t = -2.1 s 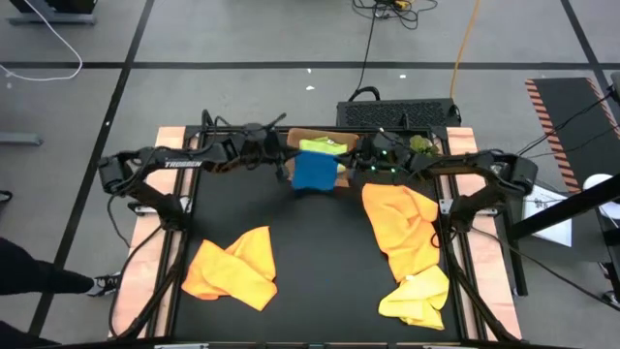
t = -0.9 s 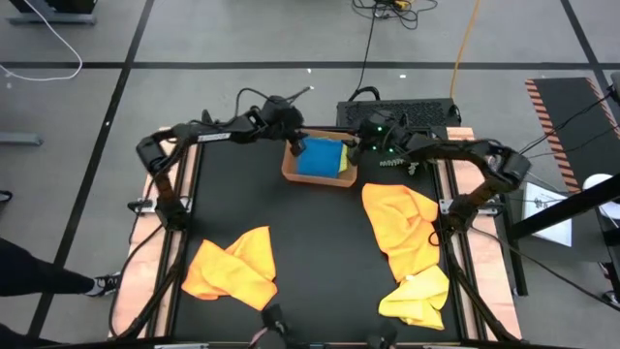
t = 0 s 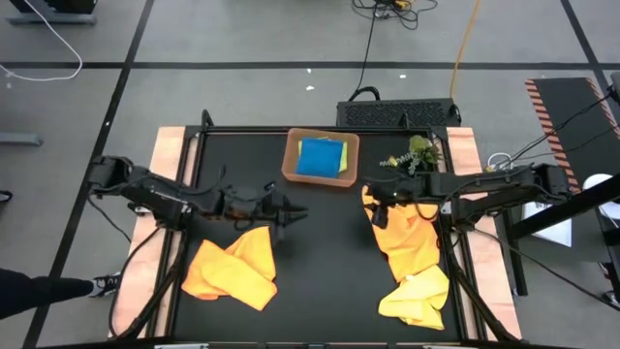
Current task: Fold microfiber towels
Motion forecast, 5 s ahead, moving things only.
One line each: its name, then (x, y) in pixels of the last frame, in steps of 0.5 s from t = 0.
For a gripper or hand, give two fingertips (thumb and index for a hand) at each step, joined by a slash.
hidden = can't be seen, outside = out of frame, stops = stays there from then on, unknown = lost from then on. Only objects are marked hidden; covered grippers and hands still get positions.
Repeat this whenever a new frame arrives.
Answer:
orange microfiber towel: (403, 227) (403, 227) (403, 227) (401, 227) (391, 231) (383, 235) (378, 235) (375, 236) (375, 236) (372, 235) (360, 235)
left gripper: (309, 208)/(308, 215) (307, 212)/(307, 219) (308, 213)/(308, 219) (309, 213)/(309, 219) (311, 212)/(311, 219) (315, 209)/(316, 218) (326, 199)/(330, 211) (334, 190)/(341, 205) (335, 190)/(340, 203) (335, 197)/(336, 200) (327, 197)/(328, 199)
right gripper: (364, 192)/(363, 207) (370, 186)/(371, 198) (363, 184)/(367, 191) (362, 182)/(364, 185) (352, 188)/(353, 191) (343, 193)/(343, 195) (339, 195)/(339, 197) (335, 197)/(335, 199) (335, 197)/(335, 199) (335, 196)/(335, 199) (336, 198)/(336, 205)

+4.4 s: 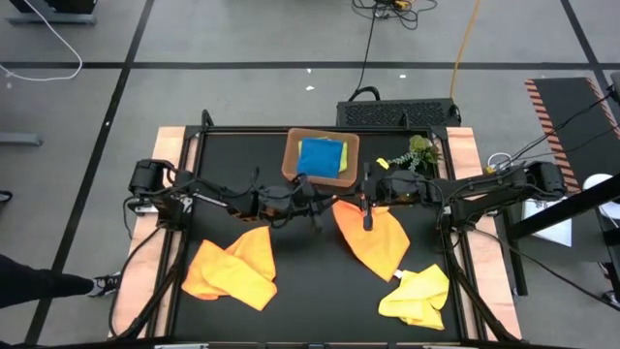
orange microfiber towel: (374, 236) (362, 235) (350, 234) (338, 234) (338, 234) (337, 233) (337, 232) (336, 231) (336, 231) (336, 231) (334, 241)
left gripper: (336, 197)/(338, 200) (328, 197)/(330, 199) (321, 197)/(322, 199) (313, 197)/(314, 199) (313, 195)/(314, 197) (312, 193)/(313, 195) (311, 191)/(312, 193) (311, 189)/(312, 191) (311, 189)/(312, 191) (311, 189)/(312, 191) (302, 206)/(303, 208)
right gripper: (335, 196)/(335, 198) (336, 197)/(336, 204) (336, 199)/(337, 210) (337, 201)/(338, 216) (339, 196)/(336, 206) (347, 196)/(336, 206) (344, 204)/(338, 216) (343, 206)/(338, 220) (344, 200)/(337, 212) (343, 199)/(337, 209) (355, 221)/(352, 228)

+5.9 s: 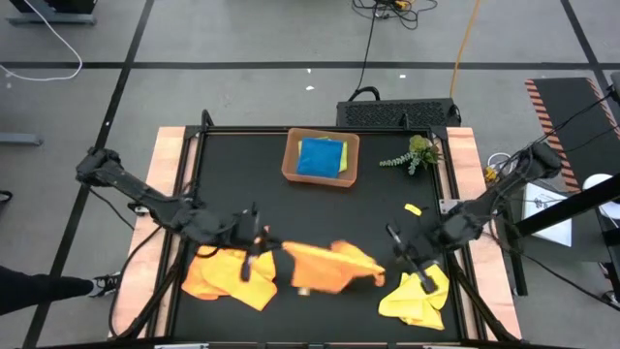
orange microfiber towel: (330, 266) (325, 281) (323, 250) (321, 232) (323, 250) (321, 269) (322, 254) (331, 241) (331, 247) stops
left gripper: (283, 243)/(283, 245) (281, 233)/(281, 235) (290, 205)/(290, 207) (287, 187)/(287, 189) (278, 209)/(278, 211) (271, 226)/(271, 228) (280, 208)/(280, 210) (289, 215)/(289, 217) (294, 240)/(294, 242) (292, 247)/(292, 249) (292, 241)/(292, 243)
right gripper: (384, 270)/(385, 272) (375, 256)/(376, 258) (361, 217)/(362, 219) (359, 201)/(359, 204) (369, 226)/(370, 229) (373, 248)/(374, 249) (361, 224)/(362, 225) (364, 218)/(365, 220) (371, 246)/(372, 247) (370, 258)/(371, 260) (368, 253)/(369, 254)

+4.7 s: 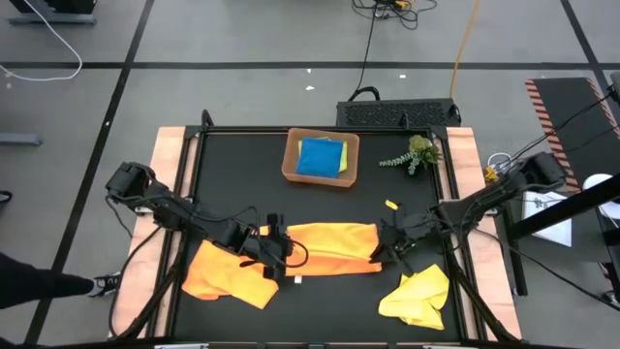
left gripper: (292, 250)/(292, 252) (292, 235)/(292, 237) (292, 239)/(292, 240) (291, 247)/(291, 249) (291, 254)/(290, 257) (291, 256)/(288, 264) (294, 245)/(294, 257) (298, 233)/(297, 245) (311, 229)/(307, 243) (309, 237)/(305, 250) (290, 235)/(287, 250)
right gripper: (369, 260)/(370, 262) (367, 248)/(368, 250) (367, 249)/(368, 251) (368, 253)/(369, 255) (369, 257)/(370, 261) (369, 263)/(373, 270) (363, 246)/(367, 258) (359, 231)/(361, 242) (351, 228)/(354, 239) stops
human hand: outside outside outside outside outside outside (12, 267)/(15, 276) (3, 267)/(5, 276) (1, 286)/(4, 295) outside outside

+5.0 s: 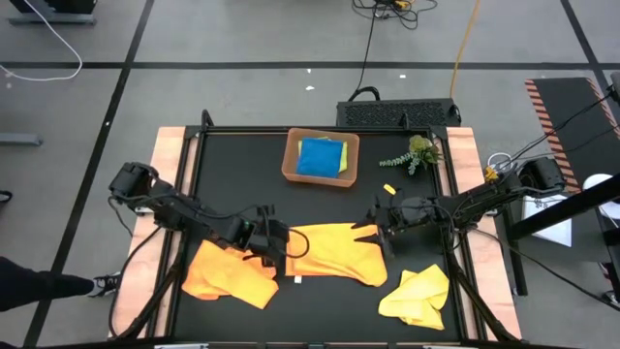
left gripper: (290, 235)/(287, 250) (290, 238)/(287, 251) (294, 244)/(293, 248) (295, 238)/(294, 240) (300, 224)/(299, 227) (301, 228)/(299, 236) (302, 232)/(299, 246) (302, 236)/(298, 255) stops

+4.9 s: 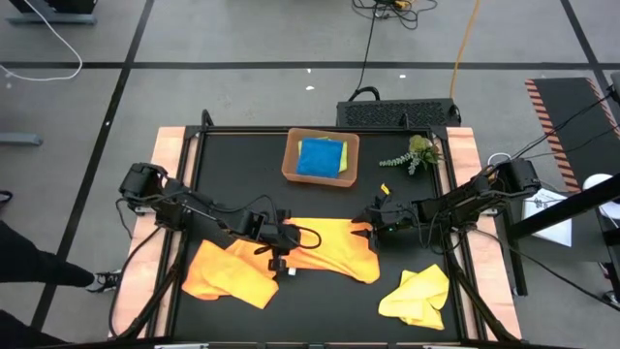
left gripper: (300, 234)/(295, 250) (295, 244)/(291, 259) (290, 256)/(285, 271) (284, 259)/(281, 280) (296, 237)/(297, 257) (315, 232)/(315, 248) (328, 227)/(328, 243) (337, 220)/(337, 236) (340, 219)/(340, 234) stops
right gripper: (351, 221)/(351, 233) (351, 220)/(351, 231) (351, 219)/(350, 230) (350, 222)/(350, 234) (359, 222)/(361, 229) (365, 226)/(366, 229) (358, 223)/(359, 225) (347, 223)/(348, 225) (342, 221)/(343, 223) (339, 219)/(340, 221) (337, 218)/(338, 220)

